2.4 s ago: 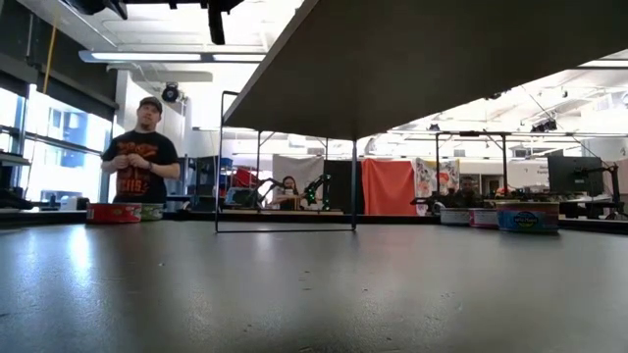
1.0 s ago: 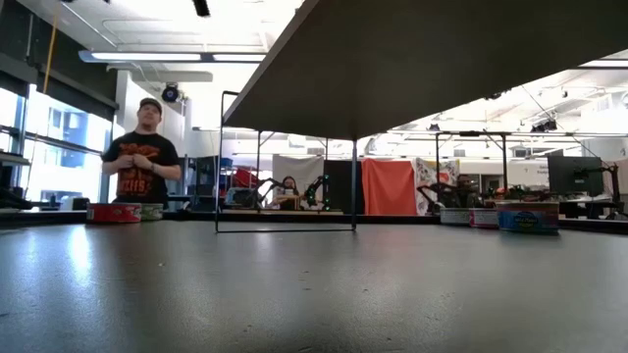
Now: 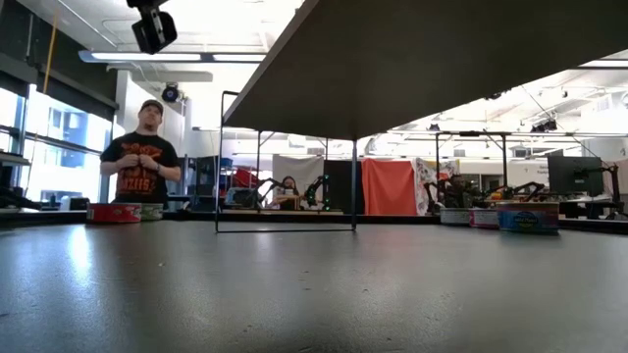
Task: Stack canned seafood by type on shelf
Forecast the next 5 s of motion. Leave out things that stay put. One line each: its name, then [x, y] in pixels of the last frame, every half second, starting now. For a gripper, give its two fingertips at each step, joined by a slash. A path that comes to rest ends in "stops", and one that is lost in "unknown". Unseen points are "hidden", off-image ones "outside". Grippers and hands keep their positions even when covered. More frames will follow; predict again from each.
blue seafood can: [528, 218] [528, 218] [528, 218] [459, 217] [390, 216] [326, 215] [275, 214] [260, 214] stops
left gripper: outside outside outside outside outside outside outside [211, 72]/[200, 75] [227, 107]/[217, 109] [237, 156]/[227, 156] [239, 180]/[231, 180]
right gripper: outside [504, 188]/[509, 188] [532, 209]/[539, 209] [461, 207]/[467, 207] [389, 204]/[395, 204] [324, 202]/[330, 202] [273, 200]/[279, 200] [257, 173]/[263, 172] [279, 171]/[284, 170] [292, 193]/[297, 192] [290, 202]/[295, 202]

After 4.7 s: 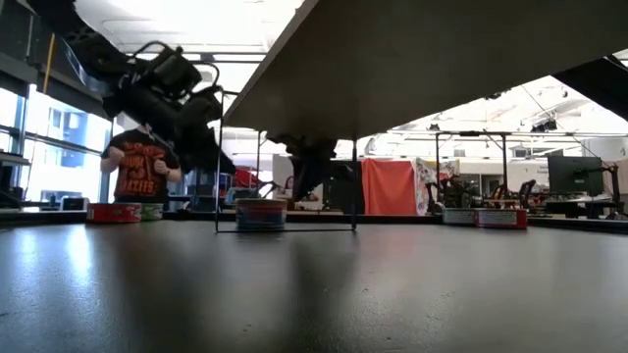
blue seafood can: [261, 214] [263, 214] [265, 214] [264, 212] [264, 211] [260, 206] [256, 202] [247, 202] stops
left gripper: [235, 172]/[227, 172] [242, 186]/[233, 186] [247, 198]/[239, 197] [249, 199]/[241, 198] [251, 200]/[243, 199] [247, 211]/[239, 208] [252, 211]/[245, 208] [262, 197]/[254, 197] [247, 168]/[240, 168] [237, 166]/[230, 167] [238, 181]/[230, 183]
right gripper: [291, 202]/[296, 201] [290, 203]/[295, 202] [289, 204]/[293, 203] [289, 206]/[293, 206] [289, 209]/[293, 208] [273, 190]/[279, 189] [267, 162]/[273, 161] [267, 146]/[273, 147] [262, 140]/[268, 141] [260, 138]/[266, 138] [255, 135]/[262, 135]

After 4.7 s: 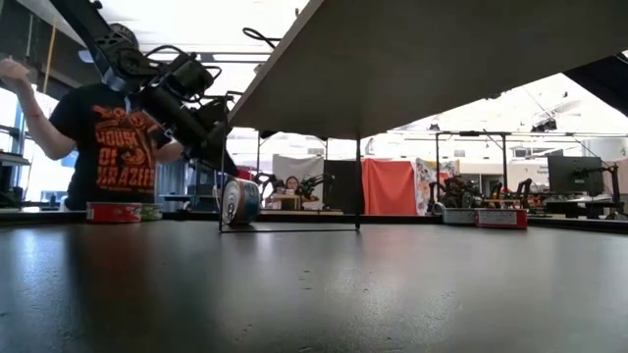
blue seafood can: [240, 202] [243, 202] [252, 201] [256, 201] [253, 201] [250, 201] [247, 201] [247, 195] [248, 168] [250, 140] hidden
left gripper: [238, 175]/[231, 177] [238, 185]/[230, 186] [236, 160]/[228, 160] [233, 127]/[225, 128] [228, 84]/[221, 87] [224, 50]/[218, 54] [226, 49]/[220, 53] [224, 49]/[218, 53] [225, 41]/[218, 45] [225, 34]/[219, 37] [226, 32]/[219, 36]
right gripper: [260, 138]/[266, 138] [252, 132]/[259, 133] [252, 146]/[263, 151] [250, 160]/[263, 166] [245, 172]/[255, 176] [240, 181]/[247, 184] [236, 178]/[244, 181] [236, 169]/[244, 172] [239, 142]/[247, 145] [242, 116]/[250, 119] [253, 90]/[261, 93]

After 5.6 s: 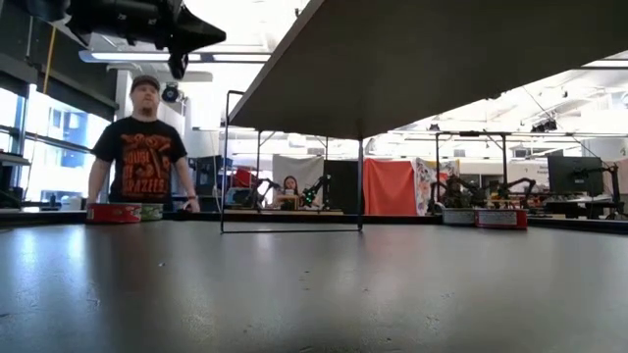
left gripper: [227, 35]/[221, 38] [262, 21]/[256, 25] [298, 8]/[290, 12] [316, 3]/[307, 7] [310, 7]/[301, 11] [309, 10]/[300, 14] [309, 10]/[300, 14] [309, 10]/[300, 13] [310, 8]/[301, 12] [310, 7]/[301, 11] [314, 20]/[304, 24]
right gripper: [273, 61]/[281, 64] [288, 47]/[296, 49] [303, 32]/[311, 35] [312, 24]/[320, 27] [312, 24]/[320, 27] [312, 24]/[320, 27] [312, 24]/[320, 27] [312, 24]/[320, 27] [312, 24]/[320, 27] [312, 24]/[320, 27] [316, 29]/[324, 32]

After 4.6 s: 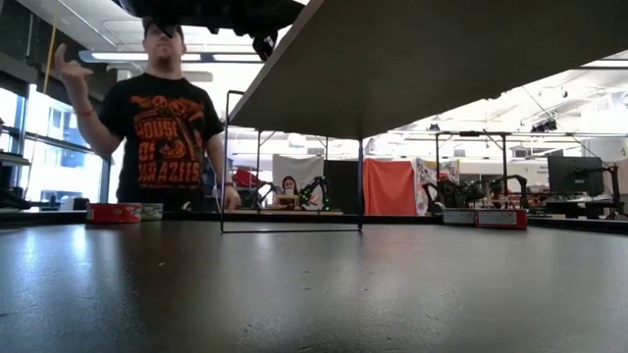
red seafood can: [501, 219] [501, 219] [501, 219] [501, 219] [501, 219] [501, 219] [501, 219] [501, 219] [501, 219] [501, 219] [487, 219]
left gripper: [310, 7]/[301, 11] [313, 23]/[303, 26] [308, 35]/[298, 39] [299, 31]/[291, 36] [273, 13]/[267, 18] [246, 40]/[240, 43] [230, 79]/[223, 80] [231, 75]/[225, 75] [246, 69]/[240, 70] [264, 62]/[258, 65] [272, 60]/[265, 63]
right gripper: [312, 24]/[320, 27] [316, 31]/[324, 34] [316, 38]/[324, 41] [316, 39]/[326, 42] [334, 31]/[347, 34] [375, 46]/[389, 49] [425, 83]/[440, 85] [466, 154]/[481, 155] [485, 184]/[497, 184] [499, 202]/[506, 202] [492, 211]/[498, 211]

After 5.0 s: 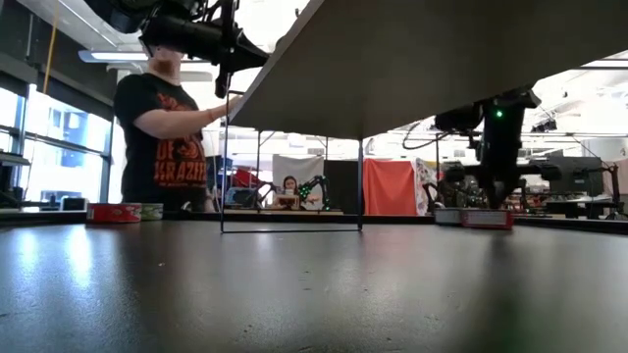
red seafood can: [487, 219] [394, 218] [325, 218] [325, 218] [325, 218] [325, 218] [325, 218] [325, 218] [323, 217] [297, 218] [292, 218]
left gripper: [272, 60]/[265, 63] [270, 61]/[263, 64] [267, 64]/[259, 67] [261, 110]/[252, 113] [284, 160]/[276, 161] [309, 200]/[302, 199] [311, 201]/[304, 200] [313, 199]/[305, 199] [313, 201]/[305, 200] [310, 203]/[302, 202] [303, 201]/[295, 201]
right gripper: [492, 211]/[498, 211] [399, 207]/[404, 207] [367, 130]/[373, 130] [372, 178]/[377, 178] [371, 197]/[376, 197] [369, 206]/[374, 206] [365, 206]/[370, 205] [361, 219]/[366, 218] [347, 222]/[352, 221] [316, 208]/[321, 207] [299, 194]/[304, 194]

